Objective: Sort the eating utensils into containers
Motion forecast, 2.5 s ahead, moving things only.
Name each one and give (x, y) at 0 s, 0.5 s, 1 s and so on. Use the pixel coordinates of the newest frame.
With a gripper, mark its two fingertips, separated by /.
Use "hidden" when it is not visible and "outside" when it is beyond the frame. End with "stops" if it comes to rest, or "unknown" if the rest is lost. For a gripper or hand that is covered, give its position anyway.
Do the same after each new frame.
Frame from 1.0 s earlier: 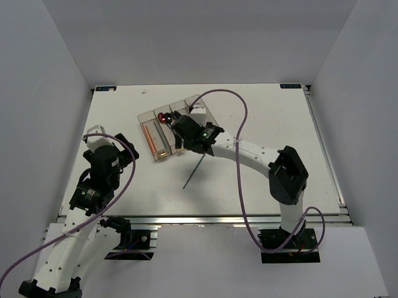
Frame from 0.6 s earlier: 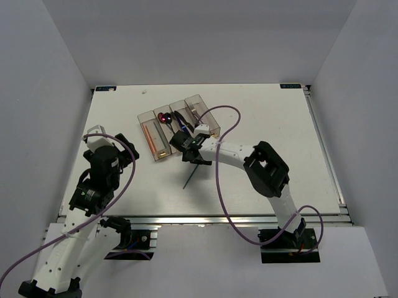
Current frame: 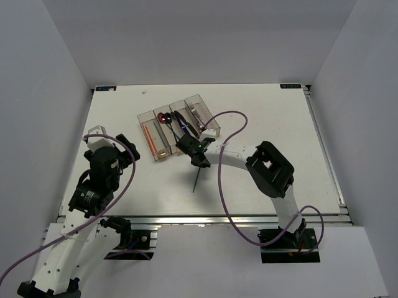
teal chopstick: (198, 173) (170, 157) (155, 133) (156, 124) (155, 136) (155, 137)
robot's left gripper: (112, 154)/(133, 145) (112, 154)/(132, 145) (112, 154)/(133, 145) (112, 154)/(133, 145) (111, 154)/(131, 145) (95, 159)/(116, 145)
robot's right gripper: (202, 162)/(202, 162) (186, 164)/(186, 164) (143, 116)/(143, 116) (153, 115)/(153, 115) (148, 119)/(163, 112) (230, 135)/(252, 133)

